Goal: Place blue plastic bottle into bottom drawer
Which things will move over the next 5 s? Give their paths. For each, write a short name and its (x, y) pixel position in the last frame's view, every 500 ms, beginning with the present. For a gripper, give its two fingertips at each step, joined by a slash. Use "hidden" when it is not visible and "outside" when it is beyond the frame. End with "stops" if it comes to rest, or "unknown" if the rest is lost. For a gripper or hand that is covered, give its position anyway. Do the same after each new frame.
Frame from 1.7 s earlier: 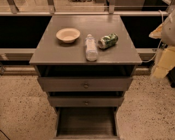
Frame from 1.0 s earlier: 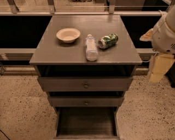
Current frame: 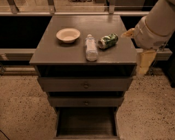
robot gripper with yellow fingers: (121, 36)/(139, 76) (114, 34)/(132, 73) (106, 31)/(126, 68) (98, 29)/(121, 62) (89, 26)/(114, 53) (87, 31)/(113, 55) (83, 36)/(111, 56) (76, 41)/(107, 55) (75, 45)/(103, 54) (78, 48)/(99, 54) (80, 51)/(96, 54)

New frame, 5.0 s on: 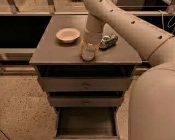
clear plastic bottle with blue label: (89, 48) (87, 43) (86, 37) (86, 35) (84, 40) (76, 58) (73, 68) (73, 73) (83, 88) (91, 100) (92, 99)
robot gripper with yellow fingers: (80, 51)/(96, 54) (77, 45)/(95, 52) (74, 38)/(94, 49) (74, 36)/(95, 48) (73, 39)/(92, 53) (65, 54)/(80, 73) (62, 62)/(75, 82) (63, 67)/(74, 88) (76, 80)/(82, 102) (87, 92)/(89, 114) (87, 92)/(90, 112)

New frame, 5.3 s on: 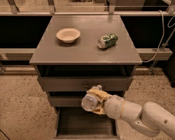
clear plastic bottle with blue label: (92, 98) (91, 106) (91, 108) (91, 107) (91, 109) (90, 112) (88, 113) (86, 117) (86, 118) (89, 123) (90, 123)
robot gripper with yellow fingers: (87, 92)/(91, 110) (86, 102)/(91, 117) (85, 105)/(92, 119) (84, 105)/(92, 118) (84, 109)/(92, 120) (83, 113)/(92, 122) (83, 116)/(92, 122) (81, 120)/(90, 125) (81, 121)/(90, 126) (85, 126)/(92, 130) (86, 126)/(94, 131)

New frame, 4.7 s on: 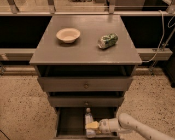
clear plastic bottle with blue label: (90, 124) (91, 123) (92, 122) (91, 122) (91, 122) (87, 123) (86, 125) stops
robot gripper with yellow fingers: (86, 127)/(93, 132) (87, 126)/(94, 131) (87, 125)/(95, 130) (87, 125)/(94, 129) (86, 124)/(94, 129) (85, 123)/(95, 130) (85, 121)/(97, 130) (86, 120)/(100, 129) (89, 118)/(105, 127) (91, 119)/(108, 130) (93, 121)/(110, 133)

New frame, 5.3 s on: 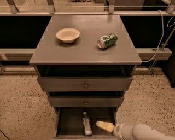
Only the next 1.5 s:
robot gripper with yellow fingers: (97, 123)/(113, 138) (97, 126)/(113, 139) (102, 121)/(117, 135) (107, 113)/(122, 128)

